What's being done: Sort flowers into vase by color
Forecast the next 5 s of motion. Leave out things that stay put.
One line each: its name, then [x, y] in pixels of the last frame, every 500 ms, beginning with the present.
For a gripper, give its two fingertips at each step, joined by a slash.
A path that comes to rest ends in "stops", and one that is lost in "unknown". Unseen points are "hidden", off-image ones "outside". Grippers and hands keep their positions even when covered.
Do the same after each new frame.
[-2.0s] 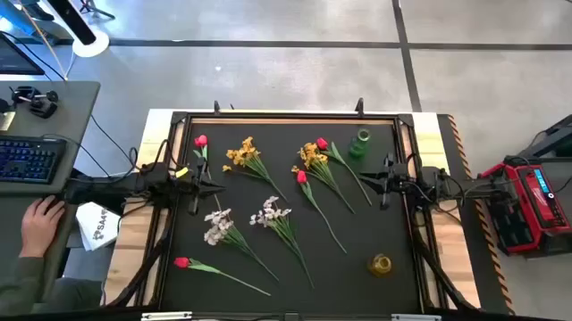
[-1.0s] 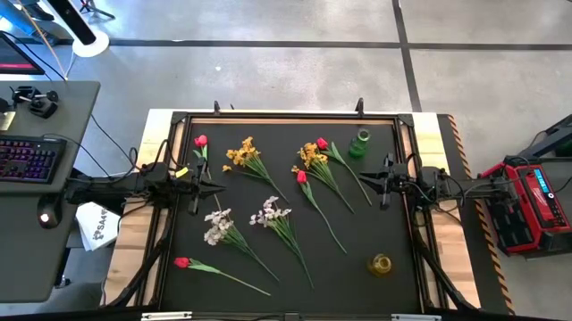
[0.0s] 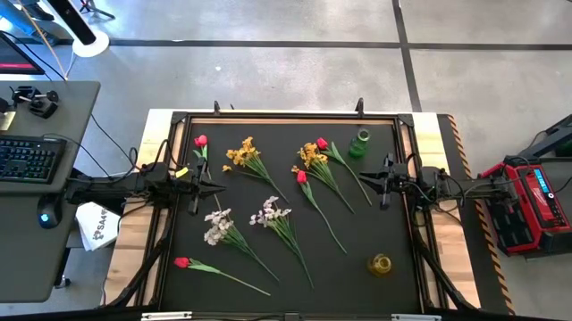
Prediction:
right gripper: [358, 174]/[358, 177] [358, 174]/[358, 177] [358, 174]/[358, 177] [359, 172]/[359, 176] [360, 169]/[359, 172] [361, 173]/[361, 176] [350, 182]/[350, 185] stops

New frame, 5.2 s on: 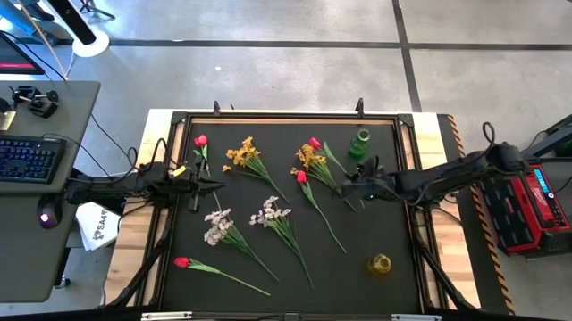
red tulip: [338, 167] [344, 183] [344, 189] [346, 180] [350, 162] [354, 145] [362, 114] [372, 96] [379, 93] [377, 95] [370, 98]
yellow flower bunch: [320, 170] [319, 177] [319, 181] stops
right gripper: [350, 180]/[349, 183] [352, 191]/[350, 194] [350, 193]/[348, 196] [351, 183]/[349, 186] [355, 169]/[353, 172] [359, 155]/[358, 158] [364, 118]/[362, 120] [374, 95]/[371, 96] [382, 92]/[379, 94] [379, 93]/[377, 94] [373, 95]/[370, 97]

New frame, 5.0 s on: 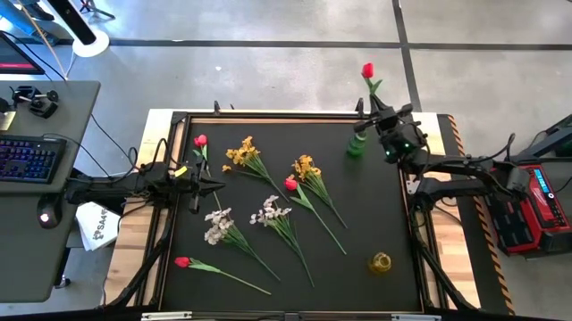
right gripper: [373, 95]/[370, 97] [372, 100]/[369, 102] [375, 104]/[363, 107] [372, 114]/[354, 122] [334, 135]/[324, 151] [325, 154]/[316, 171] [325, 173]/[316, 189] [325, 186]/[317, 200] [325, 189]/[318, 200] [325, 191]/[321, 198] [329, 192]/[328, 195]

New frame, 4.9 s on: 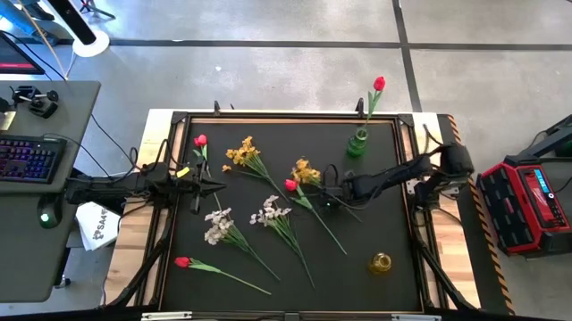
yellow flower bunch: [319, 185] [340, 190] [378, 240] [374, 250] [374, 254] [375, 252] [376, 247] stops
right gripper: [325, 193]/[324, 195] [348, 201]/[347, 203] [382, 246]/[382, 249] [378, 254]/[378, 257] [378, 258]/[378, 260] [379, 258]/[379, 260] [376, 255]/[376, 258] [375, 255]/[375, 258] [376, 252]/[376, 255] stops

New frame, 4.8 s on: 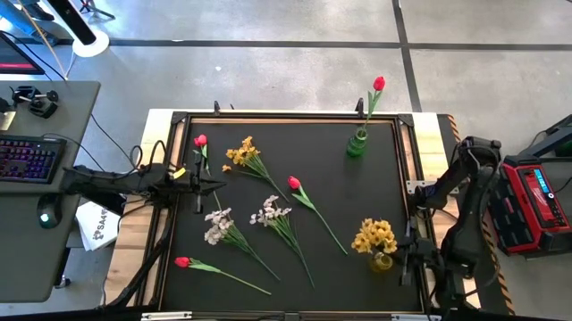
yellow flower bunch: [376, 242] [374, 245] [369, 250] [365, 254] [364, 253] stops
right gripper: [379, 248]/[379, 251] [377, 254]/[377, 256] [377, 252]/[374, 260] [376, 248]/[372, 260] [374, 247]/[371, 256] [370, 250]/[369, 254] [374, 253]/[374, 256] [387, 262]/[387, 265] [375, 269]/[375, 272] [364, 276]/[364, 279] [373, 294]/[372, 300]

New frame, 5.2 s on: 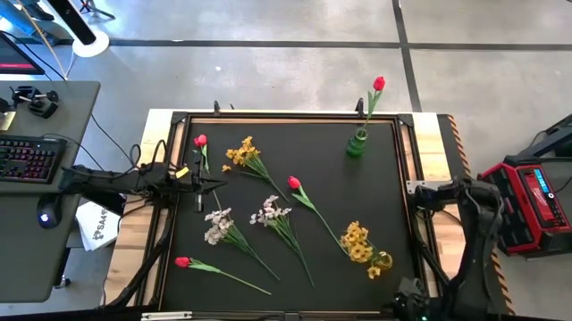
yellow flower bunch: [363, 250] [363, 250] [363, 250] [369, 235] [367, 232] [366, 236] [376, 243] [382, 244] [385, 246] stops
right gripper: [382, 304]/[380, 312] [393, 286]/[387, 303] [391, 268]/[385, 282] [386, 254]/[382, 262] [381, 249]/[378, 254] [376, 248]/[372, 252] [378, 253]/[374, 256] [383, 253]/[377, 258] [387, 253]/[378, 257] [397, 254]/[385, 261] [408, 254]/[395, 265]

